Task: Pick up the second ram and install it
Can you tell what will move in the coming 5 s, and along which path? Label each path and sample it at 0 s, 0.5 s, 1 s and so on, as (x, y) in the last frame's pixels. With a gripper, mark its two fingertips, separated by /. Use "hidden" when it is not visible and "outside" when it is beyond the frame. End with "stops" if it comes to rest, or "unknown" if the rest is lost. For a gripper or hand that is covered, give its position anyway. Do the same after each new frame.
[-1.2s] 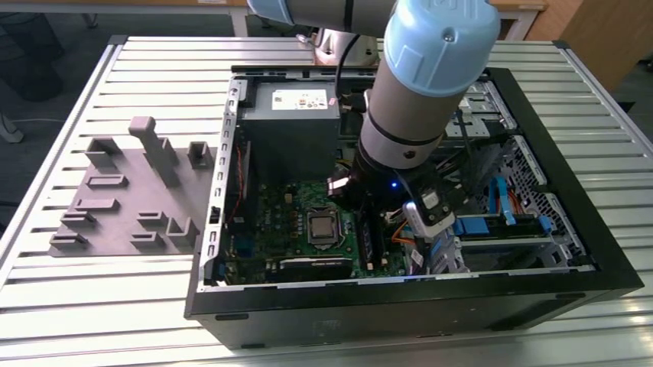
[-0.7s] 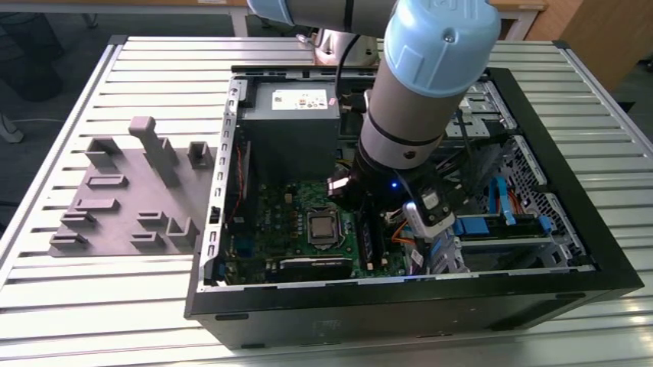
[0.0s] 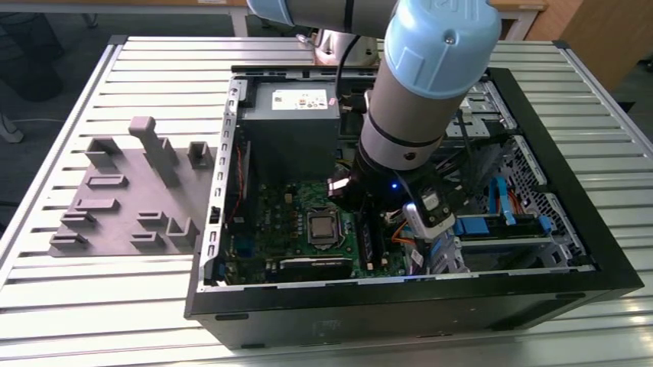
gripper: (363, 219)/(360, 219) (363, 218)/(360, 218) (363, 218)/(360, 218) (363, 219)/(360, 219) (363, 219)/(360, 219) (363, 219)/(360, 219) (363, 219)/(360, 219) (364, 219)/(359, 219) (367, 218)/(356, 218) (369, 212)/(357, 212) (370, 207)/(358, 207)

